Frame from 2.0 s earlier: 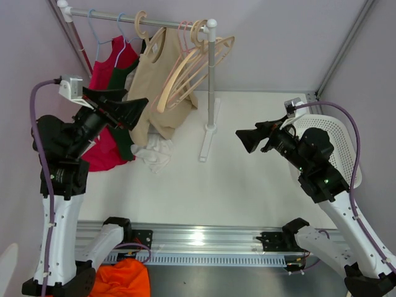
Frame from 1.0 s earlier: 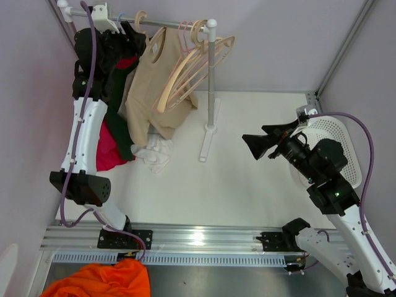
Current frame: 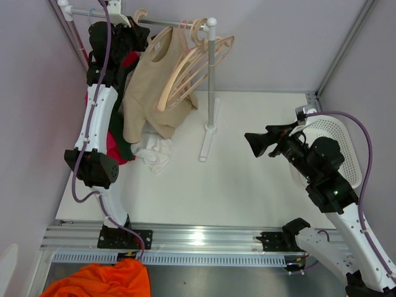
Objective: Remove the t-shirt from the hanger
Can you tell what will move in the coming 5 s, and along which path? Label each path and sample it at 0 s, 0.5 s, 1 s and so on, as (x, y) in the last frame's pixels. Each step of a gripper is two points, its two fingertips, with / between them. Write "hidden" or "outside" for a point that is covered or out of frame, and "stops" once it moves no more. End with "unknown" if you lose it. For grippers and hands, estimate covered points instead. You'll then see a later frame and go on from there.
beige t-shirt: (157, 90) (158, 89) (153, 95) (155, 116) (157, 127) (159, 130) (161, 133) (176, 155) (176, 155) (175, 161) (180, 160)
beige plastic hanger: (150, 50) (151, 46) (144, 53) (135, 82) (135, 104) (141, 111) (144, 111) (163, 111) (156, 107) (129, 159) (116, 191)
robot's left gripper: (148, 30)/(148, 30) (149, 27)/(149, 27) (138, 27)/(138, 27) (126, 67)/(126, 67) (120, 83)/(120, 83) (124, 83)/(124, 83) (127, 82)/(127, 82) (146, 73)/(146, 73) (144, 65)/(144, 65) (123, 118)/(123, 118) (131, 153)/(131, 153)
robot's right gripper: (246, 133)/(267, 126) (245, 132)/(265, 126) (240, 132)/(259, 127) (204, 147)/(220, 134) (171, 169)/(183, 149) (155, 179)/(167, 160) (159, 173)/(159, 173) (175, 211)/(175, 211) (186, 218)/(186, 218) (183, 180)/(183, 180) (189, 158)/(189, 158)

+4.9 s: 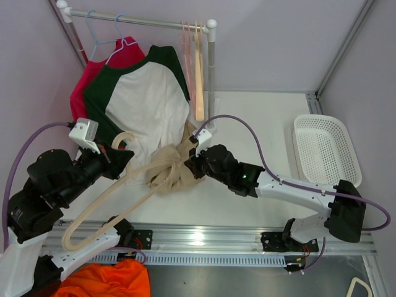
beige t-shirt: (176, 163) (205, 135) (244, 118) (304, 90) (324, 99) (311, 130) (306, 142) stops
beige plastic hanger: (118, 191) (108, 192) (122, 177) (128, 168) (137, 160) (141, 151) (145, 131) (160, 108) (170, 87) (170, 68) (172, 67)
white t-shirt with green sleeves: (142, 108) (142, 108) (152, 108) stops
robot's left gripper: (133, 151)/(133, 151) (115, 149)/(115, 149) (131, 137)/(131, 137) (135, 126)/(135, 126) (145, 120)/(145, 120) (146, 113)/(146, 113) (147, 89)/(147, 89) (164, 68)/(164, 68) (172, 42)/(172, 42) (171, 25)/(171, 25) (179, 31)/(179, 31)
robot's right gripper: (186, 162)/(186, 162) (227, 123)/(227, 123) (277, 50)/(277, 50) (349, 13)/(349, 13) (395, 21)/(395, 21) (365, 92)/(365, 92) (335, 116)/(345, 128) (335, 94)/(348, 107) (331, 93)/(345, 105) stops

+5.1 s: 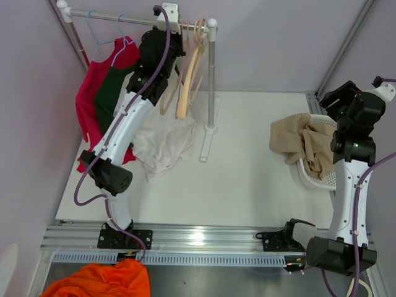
white t-shirt with green sleeves: (149, 109) (149, 109) (149, 109) (149, 109) (149, 109) (149, 109) (149, 109) (146, 103) (144, 99) (144, 108) (146, 127)
light blue wire hanger: (128, 52) (128, 52) (128, 52) (128, 52) (128, 52) (128, 52) (129, 51) (126, 43) (124, 41) (125, 53) (124, 73)
robot's left gripper: (179, 32)/(179, 32) (175, 36)/(178, 37) (152, 39)/(169, 41) (102, 28)/(121, 27) (114, 39)/(130, 38) (123, 37)/(129, 37) (128, 38)/(128, 38) (123, 23)/(123, 23) (124, 22)/(124, 22) (126, 37)/(126, 37) (121, 55)/(121, 55)
robot's right gripper: (329, 94)/(342, 105) (328, 94)/(342, 105) (323, 94)/(337, 104) (311, 93)/(326, 103) (304, 91)/(319, 101) (303, 92)/(318, 101) (300, 92)/(316, 101) (299, 92)/(314, 101) (298, 92)/(313, 101) (295, 93)/(310, 102) (280, 97)/(298, 103)

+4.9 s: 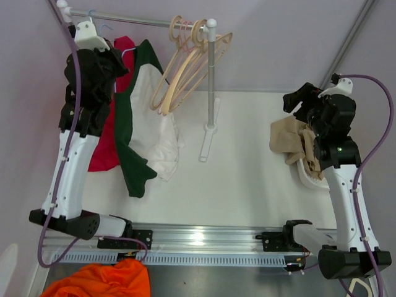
white t-shirt with green sleeves: (145, 123) (149, 145) (153, 155) (155, 158) (157, 160) (160, 166) (165, 172) (167, 175) (166, 169) (167, 164) (214, 147)
light blue wire hanger: (124, 68) (125, 94) (129, 106) hidden hidden hidden hidden (150, 116) (123, 150) (108, 175) (114, 170)
robot's left gripper: (119, 50)/(119, 50) (116, 73)/(116, 73) (121, 88)/(121, 88) (124, 92)/(124, 92) (128, 89)/(128, 89) (135, 92)/(135, 92) (136, 87)/(136, 87) (137, 81)/(137, 81) (121, 106)/(121, 106) (113, 144)/(113, 144) (121, 136)/(121, 136)
robot's right gripper: (285, 96)/(303, 103) (247, 111)/(262, 109) (195, 144)/(207, 130) (167, 177)/(174, 157) (160, 191)/(165, 172) (160, 185)/(160, 185) (168, 212)/(168, 212) (175, 219)/(175, 219) (172, 187)/(172, 187) (177, 165)/(177, 165) (258, 109)/(258, 109)

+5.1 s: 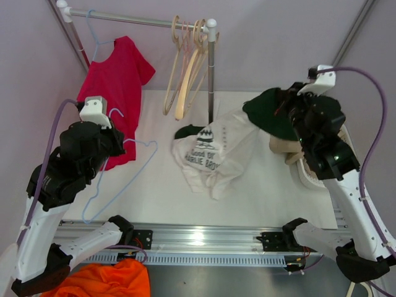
white t-shirt with green sleeves: (231, 141) (284, 115) (319, 116) (307, 141) stops
light blue wire hanger: (118, 166) (119, 163) (123, 158) (124, 156) (125, 154) (134, 132) (134, 99) (147, 73) (154, 67) (160, 65) (163, 68)
robot's left gripper: (123, 133)/(123, 133) (123, 129)/(123, 129) (130, 125)/(130, 125) (129, 123)/(129, 123) (127, 122)/(127, 122) (138, 104)/(138, 104) (136, 65)/(136, 65) (153, 40)/(153, 40) (158, 35)/(158, 35) (164, 37)/(164, 37) (164, 40)/(166, 40)
robot's right gripper: (277, 90)/(277, 90) (339, 25)/(339, 25) outside (344, 125)/(344, 125) (335, 118)/(346, 134) (345, 83)/(364, 104) (318, 76)/(340, 90) (314, 74)/(337, 86) (308, 75)/(332, 86) stops

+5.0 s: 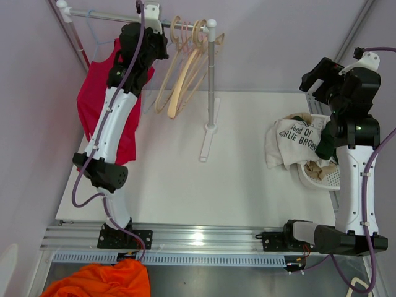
red t-shirt: (113, 104) (113, 104) (113, 104) (113, 104) (115, 104) (118, 102) (120, 99) (121, 98) (120, 120) (123, 141) (124, 152)
light blue wire hanger: (103, 50) hidden (103, 50) (103, 50) (104, 49) (107, 45) (108, 42) (104, 40) (101, 69) (93, 90) hidden
robot's left gripper: (164, 39)/(166, 40) (121, 31)/(135, 31) (81, 40)/(105, 36) (83, 54)/(105, 47) (96, 43)/(104, 41) (104, 42)/(104, 42) (107, 32)/(107, 32) (101, 31)/(101, 31) (99, 64)/(99, 64) (90, 86)/(90, 86) (97, 88)/(97, 88)
robot's right gripper: (305, 76)/(329, 87) (292, 64)/(317, 72) (290, 54)/(315, 63) (287, 53)/(311, 62) (285, 53)/(309, 61) (284, 53)/(308, 61) (283, 58)/(307, 65) (283, 63)/(308, 70) (258, 84)/(281, 86) (191, 129)/(209, 115) (160, 172)/(171, 149)

